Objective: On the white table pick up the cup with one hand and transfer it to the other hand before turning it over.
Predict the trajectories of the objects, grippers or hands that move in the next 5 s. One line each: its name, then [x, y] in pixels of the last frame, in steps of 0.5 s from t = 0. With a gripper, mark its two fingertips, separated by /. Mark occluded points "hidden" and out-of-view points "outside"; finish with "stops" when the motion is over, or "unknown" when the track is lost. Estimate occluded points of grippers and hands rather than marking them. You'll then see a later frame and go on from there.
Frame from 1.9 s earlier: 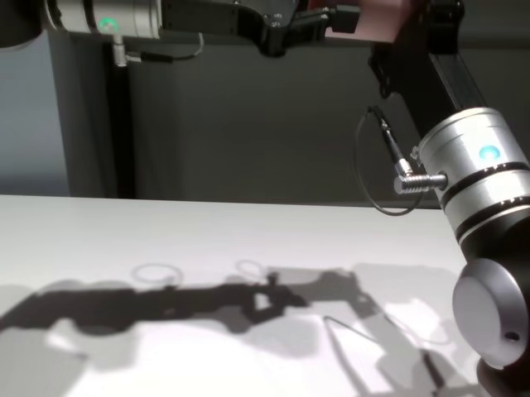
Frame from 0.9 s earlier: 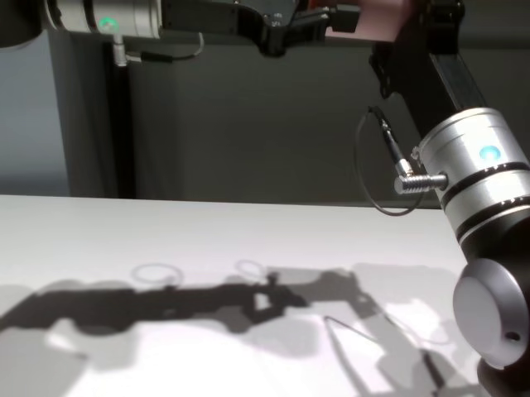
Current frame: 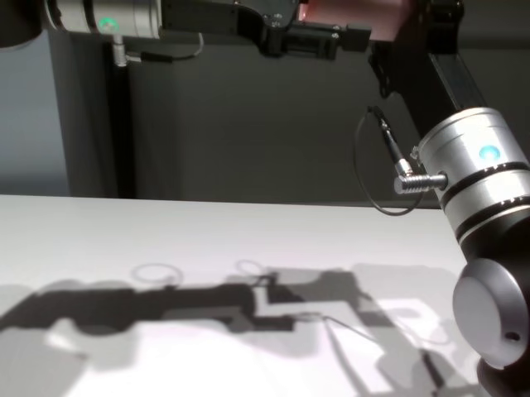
pink plastic cup: [364, 3] [364, 3] [364, 3] [364, 3] [364, 3] [364, 3] [364, 3] [364, 3] [364, 3] [364, 3] [355, 10]
robot's left gripper: outside/[378, 18] outside/[372, 22] outside/[338, 31] outside/[280, 43] [197, 21]/[229, 56] [140, 68]/[183, 95] [104, 117]/[152, 141] [87, 150]/[138, 171] [81, 163]/[133, 183] stops

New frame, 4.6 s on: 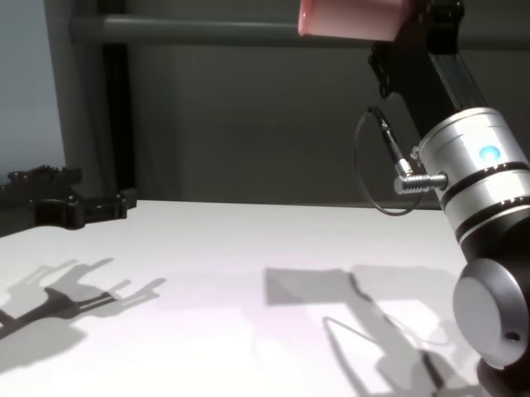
pink plastic cup: [364, 3] [352, 12] [340, 20] [296, 55] [277, 98] [291, 134] [306, 180] [314, 241] [308, 249] [302, 256] [299, 264]
robot's right gripper: outside/[369, 14] outside/[371, 16] outside/[359, 22] outside/[325, 44] [268, 46]/[310, 71] [275, 89]/[321, 101] [289, 145]/[335, 152] [286, 198]/[331, 200] [274, 215]/[319, 214] [272, 218]/[317, 217] [269, 219]/[320, 218]

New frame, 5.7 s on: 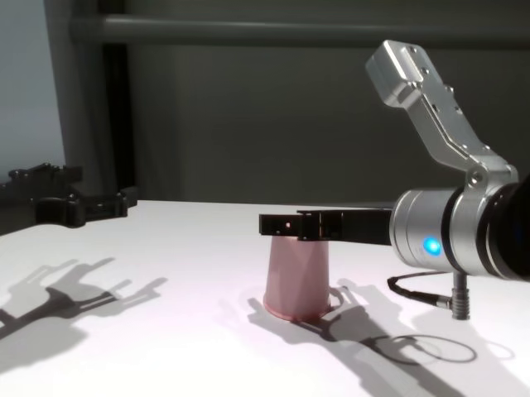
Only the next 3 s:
robot's right gripper: [265, 217]/[326, 216] [276, 190]/[338, 190] [317, 157]/[379, 160] [363, 172]/[425, 176] [381, 199]/[442, 203] [381, 207]/[442, 211] [380, 207]/[441, 211]

